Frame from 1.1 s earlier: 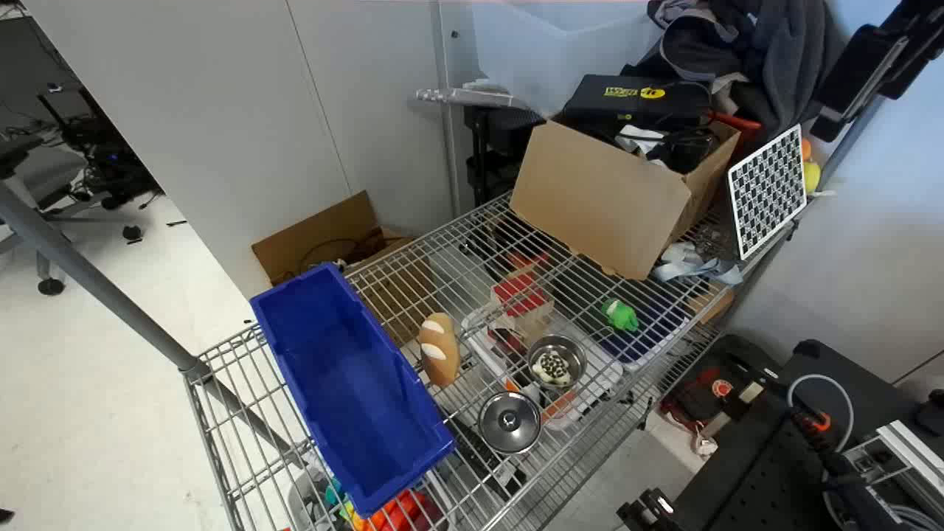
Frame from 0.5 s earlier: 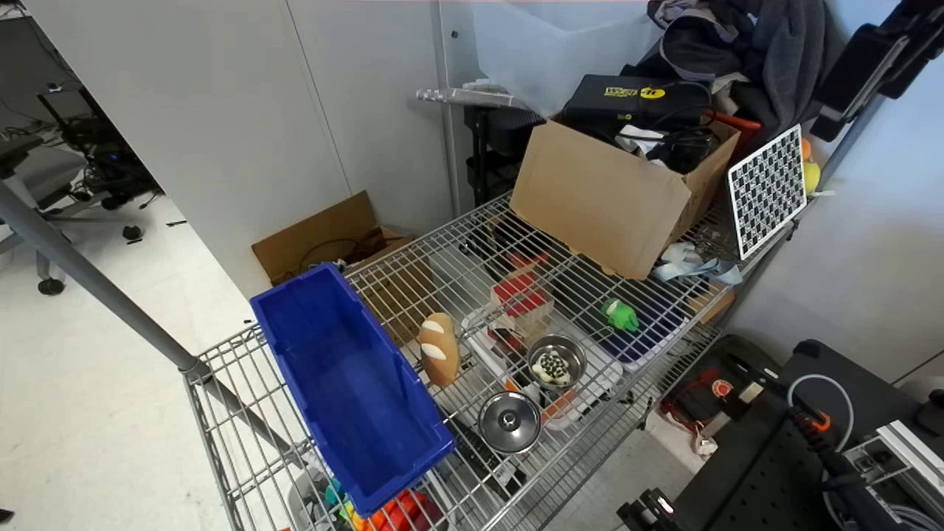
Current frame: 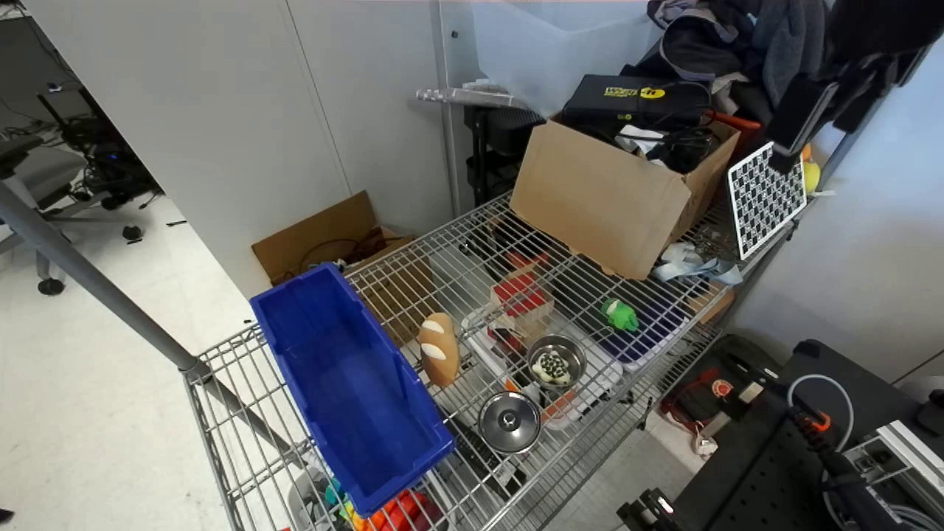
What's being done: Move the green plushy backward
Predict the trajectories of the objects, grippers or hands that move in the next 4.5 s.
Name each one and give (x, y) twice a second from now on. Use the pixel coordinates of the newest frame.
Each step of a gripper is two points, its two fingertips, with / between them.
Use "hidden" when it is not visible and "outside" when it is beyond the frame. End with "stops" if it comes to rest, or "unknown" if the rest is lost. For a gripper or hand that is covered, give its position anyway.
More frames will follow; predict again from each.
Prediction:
green plush toy: (621, 314) (621, 314) (621, 314) (621, 314) (621, 314) (620, 315) (612, 313) (573, 278) (513, 271) (509, 292)
gripper: (843, 127)/(782, 166) (734, 214)/(683, 245) (661, 268)/(616, 290) (637, 284)/(596, 302) (628, 294)/(589, 312) (613, 305)/(596, 313) (609, 304)/(605, 306) (570, 265)/(566, 266) (516, 258)/(511, 259) (515, 279)/(509, 280)

